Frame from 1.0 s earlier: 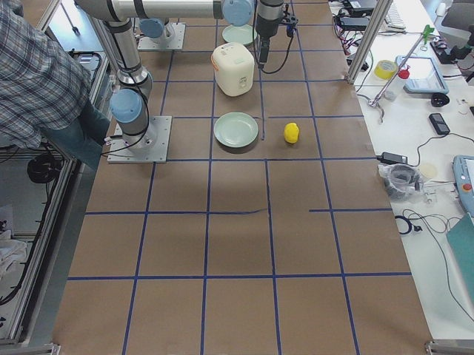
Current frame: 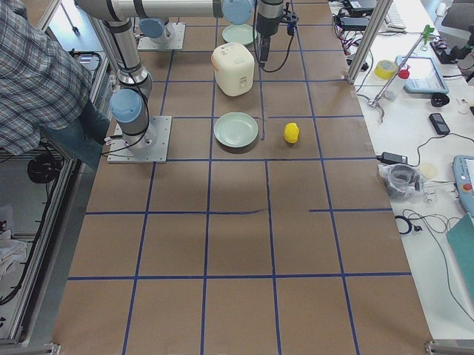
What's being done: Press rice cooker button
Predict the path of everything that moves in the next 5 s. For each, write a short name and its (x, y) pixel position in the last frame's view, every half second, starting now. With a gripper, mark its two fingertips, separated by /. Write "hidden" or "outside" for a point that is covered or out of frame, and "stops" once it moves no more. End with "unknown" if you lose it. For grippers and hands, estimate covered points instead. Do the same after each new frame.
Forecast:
black robot gripper: (261, 66)/(263, 66) (261, 66)/(263, 66) (261, 67)/(262, 67) (259, 61)/(261, 61) (258, 55)/(259, 55) (253, 54)/(255, 54) (248, 55)/(249, 55) (243, 55)/(244, 55) (241, 58)/(242, 58) stops

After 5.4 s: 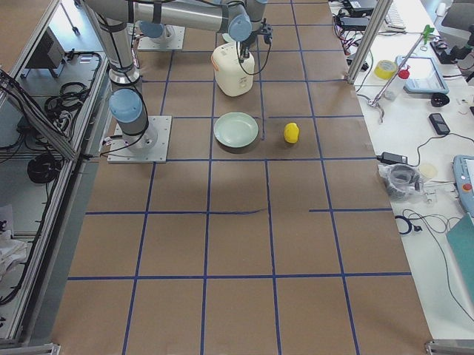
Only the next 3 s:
white rice cooker lid: (232, 55) (232, 53) (232, 52) (229, 42) (224, 30) stops
black robot gripper: (241, 61)/(243, 61) (243, 56)/(244, 56) (244, 51)/(246, 51) (248, 43)/(250, 43) (253, 37)/(254, 37) (256, 46)/(258, 46) (259, 56)/(261, 56)

